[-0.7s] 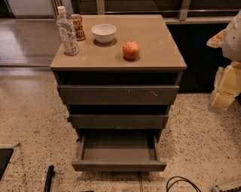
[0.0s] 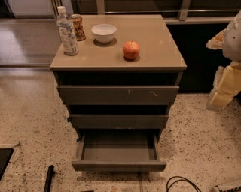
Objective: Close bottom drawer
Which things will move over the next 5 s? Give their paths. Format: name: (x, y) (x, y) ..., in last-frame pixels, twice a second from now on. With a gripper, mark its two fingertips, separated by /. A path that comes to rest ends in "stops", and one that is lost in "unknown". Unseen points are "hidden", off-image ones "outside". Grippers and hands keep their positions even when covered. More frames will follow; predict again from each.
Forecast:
robot gripper: (207, 46)/(210, 108) (197, 82)/(197, 110) (189, 103)/(188, 116) (181, 117)/(181, 124) (177, 126)/(177, 129) (167, 138)/(167, 141) (162, 147)/(162, 149) (160, 153)/(160, 156) (158, 159)/(158, 162) (152, 168)/(152, 170) (150, 169)/(150, 171)

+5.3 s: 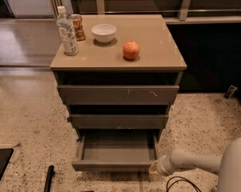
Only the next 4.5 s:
gray drawer: (119, 150) (119, 150) (119, 150) (119, 148) (119, 145) (119, 143) (119, 139) (119, 136) (119, 132) (119, 130)
robot gripper: (149, 169)/(149, 172) (144, 170)/(144, 172) (143, 168)/(143, 170) (142, 165)/(142, 167) (141, 161)/(141, 164) (140, 158)/(140, 161) (139, 154)/(139, 156) (138, 149)/(138, 151) (136, 144)/(136, 146) (135, 141)/(135, 143)

